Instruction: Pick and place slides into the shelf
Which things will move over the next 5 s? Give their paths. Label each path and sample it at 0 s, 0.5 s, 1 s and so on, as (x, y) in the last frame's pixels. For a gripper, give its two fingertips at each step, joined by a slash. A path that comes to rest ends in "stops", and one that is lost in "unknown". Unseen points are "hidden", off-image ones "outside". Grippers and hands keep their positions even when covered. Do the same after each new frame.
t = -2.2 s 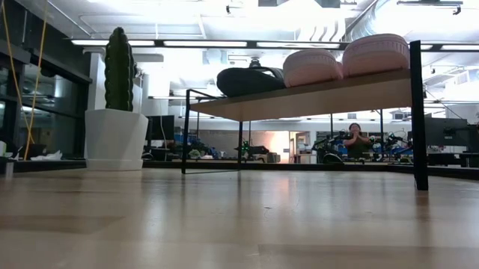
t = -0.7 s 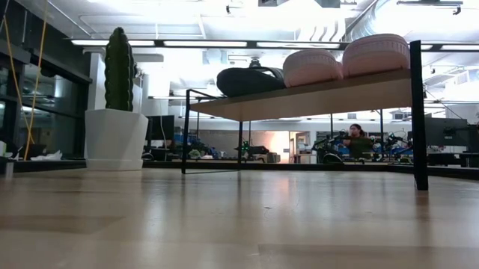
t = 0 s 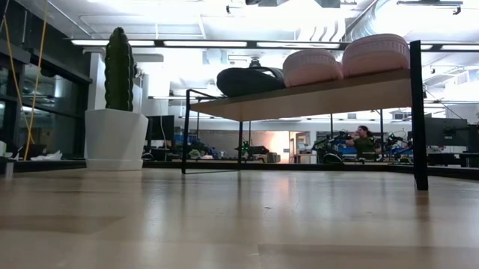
black slide sandal: hidden hidden hidden hidden (189, 6) (199, 34) (215, 59) (223, 70) (223, 75) stops
robot's right gripper: outside outside outside outside outside (224, 27)/(226, 31) (236, 41)/(238, 44) (244, 52)/(246, 54) (242, 55)/(244, 58) (247, 66)/(249, 68) (245, 68)/(249, 72)

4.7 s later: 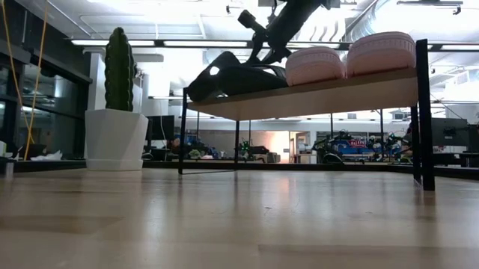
black slide sandal: (222, 78) (221, 78) (220, 78) (217, 78) (215, 78) (215, 78) (215, 79) (216, 80) (213, 81) stops
wooden shelf with black frame: (307, 109) (308, 109) (308, 109) (308, 109) (308, 109) (308, 109) (308, 109) (308, 109) (300, 110) stops
robot's right gripper: (246, 66)/(249, 69) (243, 69)/(250, 75) (237, 63)/(251, 77) (248, 75)/(264, 90) (233, 40)/(247, 60) (237, 46)/(241, 51) (233, 63)/(233, 63) (238, 74)/(238, 74) (229, 66)/(229, 66) (233, 75)/(233, 75) (225, 61)/(225, 61)

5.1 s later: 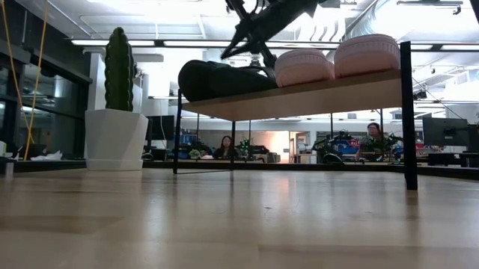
robot's right gripper: (222, 57)/(222, 57) (222, 68)/(222, 68) (222, 75)/(222, 75) (207, 18)/(207, 18) outside outside outside outside outside outside outside

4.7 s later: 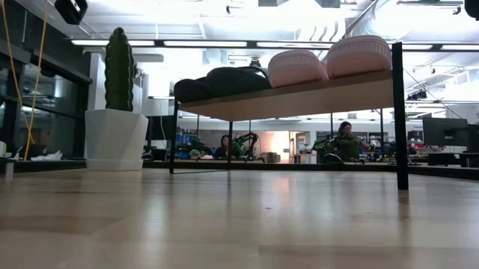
robot's left gripper: outside outside outside (114, 9)/(114, 9) (114, 10)/(114, 10) (113, 9)/(113, 9) (113, 10)/(113, 10) (113, 11)/(113, 11) (112, 26)/(112, 26) (113, 43)/(113, 43) (114, 43)/(114, 43)
robot's right gripper: outside outside outside outside outside outside outside outside (385, 17)/(385, 17) (388, 41)/(388, 41) (392, 37)/(392, 37)

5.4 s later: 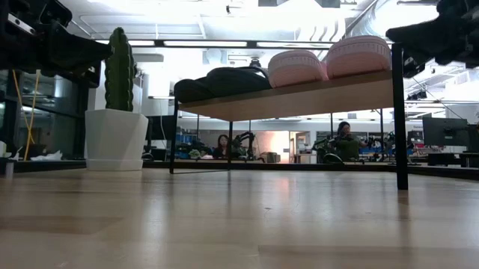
robot's right gripper: (387, 30)/(387, 30) (383, 43)/(383, 43) (384, 54)/(384, 54) stops

